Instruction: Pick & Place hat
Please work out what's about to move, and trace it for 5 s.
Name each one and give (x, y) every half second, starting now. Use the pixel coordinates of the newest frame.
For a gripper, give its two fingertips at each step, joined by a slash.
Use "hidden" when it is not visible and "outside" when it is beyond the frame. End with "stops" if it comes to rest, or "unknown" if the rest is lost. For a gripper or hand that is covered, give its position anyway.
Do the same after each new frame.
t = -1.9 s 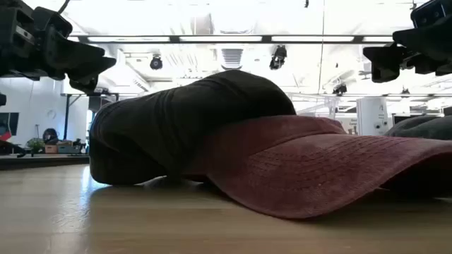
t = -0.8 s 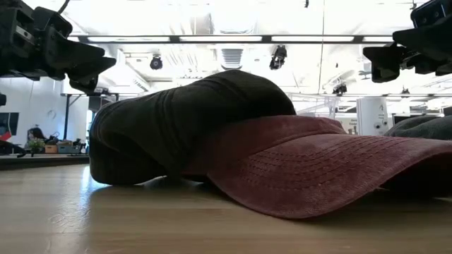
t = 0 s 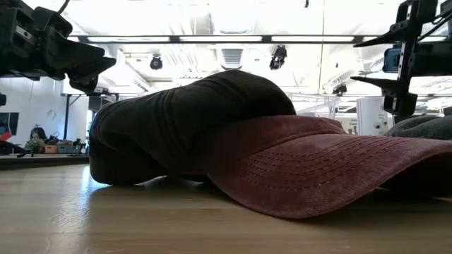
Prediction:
maroon visor hat: (325, 164) (325, 164) (325, 164) (321, 164) (318, 164) (310, 162) (269, 153) (238, 150) (222, 152) (222, 58) (221, 34)
dark baseball cap: (185, 126) (185, 126) (185, 126) (182, 128) (179, 131) (180, 133) (168, 138) (146, 142) (133, 145) (138, 85) (150, 138)
dark baseball cap: (424, 152) (424, 152) (424, 152) (424, 152) (424, 152) (424, 152) (419, 154) (414, 156) stops
right gripper: (354, 46)/(350, 78) (361, 43)/(370, 59) (364, 69)/(403, 69) (363, 55)/(424, 60) (356, 74)/(436, 97) (337, 130)/(424, 170) (295, 127)/(351, 159) (272, 130)/(302, 151) (257, 129)/(267, 134) (277, 0)/(281, 0) (254, 0)/(258, 0)

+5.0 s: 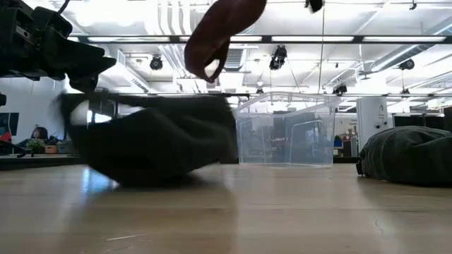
maroon visor hat: (221, 34) (202, 101) (186, 138) (186, 138) (186, 138) (186, 138) hidden hidden (186, 138) stops
dark baseball cap: (150, 138) (177, 140) (177, 140) (177, 140) (177, 140) (177, 140) (185, 133) (244, 79) (295, 37) (289, 55) (265, 67)
right gripper: (254, 0)/(258, 0) (225, 46)/(229, 51) (217, 31)/(225, 45) (259, 50)/(268, 64) (232, 86)/(230, 72) (230, 133)/(220, 121) (236, 117)/(231, 116) outside outside (267, 16)/(271, 18) (252, 30)/(257, 32)

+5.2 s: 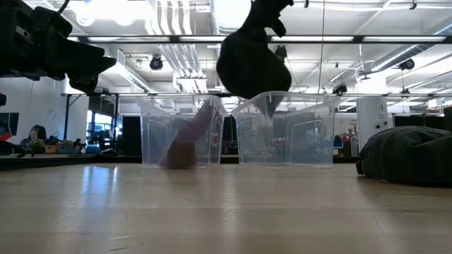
dark baseball cap: (254, 69) (282, 110) (284, 120) stops
dark baseball cap: (411, 156) (411, 156) (411, 156) (411, 156) (411, 156) (410, 158) (394, 134) (357, 69) (319, 26) (287, 64) (283, 92)
right gripper: (250, 32)/(254, 35) (271, 70)/(275, 71) (275, 67)/(284, 76) (310, 11)/(333, 47) (404, 56)/(429, 70) (429, 110)/(449, 117) (414, 118)/(427, 122) (363, 53)/(371, 54) (315, 6)/(319, 7) (281, 39)/(285, 43) (272, 70)/(276, 73)

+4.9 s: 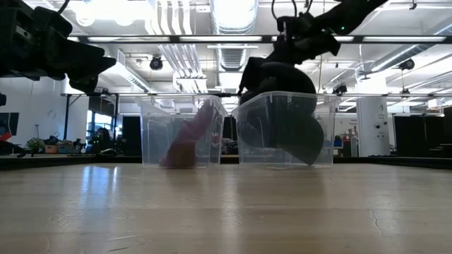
dark baseball cap: (282, 122) (294, 125) (308, 126) (315, 126) stops
dark baseball cap: (280, 88) (296, 109) (312, 121) (319, 124) stops
clear plastic bin: (285, 129) (294, 129) (308, 128) (315, 128) stops
right gripper: (268, 66)/(273, 69) (284, 86)/(288, 89) (298, 97)/(305, 100) (306, 70)/(312, 77) outside (335, 8)/(338, 9) (314, 26)/(313, 35) (330, 50)/(328, 59) (329, 39)/(328, 47) (332, 21)/(330, 29) (358, 16)/(351, 24)

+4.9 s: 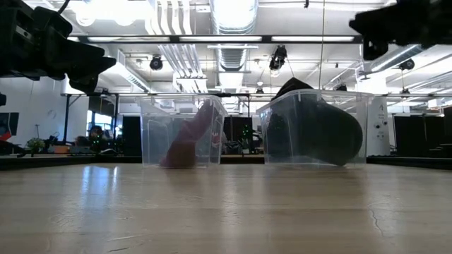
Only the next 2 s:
right gripper: (355, 16)/(349, 24) (368, 18)/(361, 26) (376, 22)/(367, 30) (375, 26)/(367, 33) (375, 26)/(367, 33)

